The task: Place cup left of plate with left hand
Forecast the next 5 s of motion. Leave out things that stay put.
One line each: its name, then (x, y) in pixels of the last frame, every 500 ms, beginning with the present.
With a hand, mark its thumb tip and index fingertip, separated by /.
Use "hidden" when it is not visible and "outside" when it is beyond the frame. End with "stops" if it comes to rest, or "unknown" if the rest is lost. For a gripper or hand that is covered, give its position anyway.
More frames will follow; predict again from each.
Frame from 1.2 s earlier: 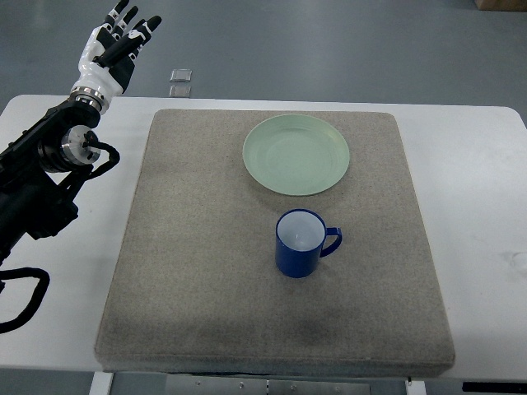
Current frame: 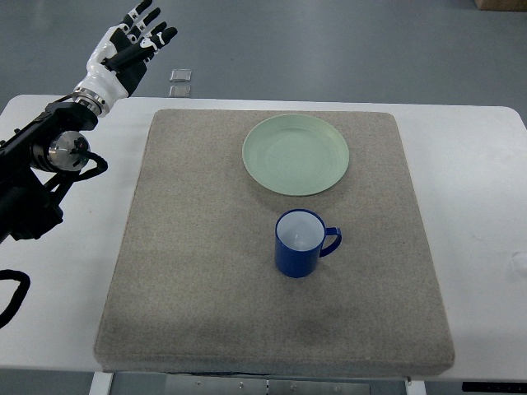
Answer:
black and white robot hand: (175, 30)/(150, 1) (201, 105)/(207, 55) (226, 179)/(251, 120) (251, 223)/(284, 162) (268, 245)/(304, 185) (281, 259)/(319, 200) (287, 262)/(324, 204) (293, 265)/(329, 207) (297, 269)/(333, 215) (302, 263)/(333, 218) (304, 248)/(330, 213)

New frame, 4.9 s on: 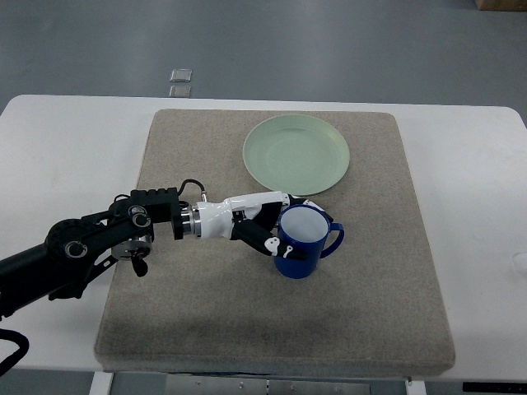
blue mug with white interior: (304, 241) (293, 204) (282, 166) (234, 132) (186, 117) (186, 119) (187, 127) (190, 133) stops
black and white robot hand: (306, 256)/(333, 221) (299, 217)/(318, 179) (293, 179)/(303, 138) (252, 139)/(250, 101) (208, 118)/(194, 85) (208, 120)/(194, 87) (207, 125)/(189, 86) (200, 110)/(174, 68) (183, 56)/(147, 25) (177, 15)/(137, 0) (168, 10)/(135, 0)

